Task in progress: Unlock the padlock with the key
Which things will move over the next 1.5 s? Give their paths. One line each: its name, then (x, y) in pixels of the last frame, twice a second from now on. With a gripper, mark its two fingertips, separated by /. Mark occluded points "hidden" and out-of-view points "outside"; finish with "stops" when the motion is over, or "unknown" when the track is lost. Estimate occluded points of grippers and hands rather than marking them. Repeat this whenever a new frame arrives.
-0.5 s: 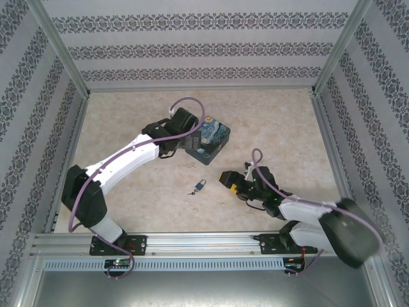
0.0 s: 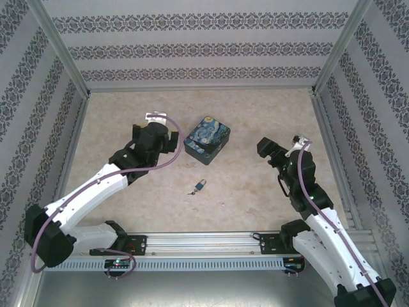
robot's left gripper: (145, 127)/(171, 132) (102, 137)/(127, 134) (114, 146)/(136, 144) (118, 145)/(140, 144)
robot's right gripper: (263, 139)/(281, 149) (278, 140)/(300, 150) (283, 135)/(306, 142) (267, 143)/(288, 144)

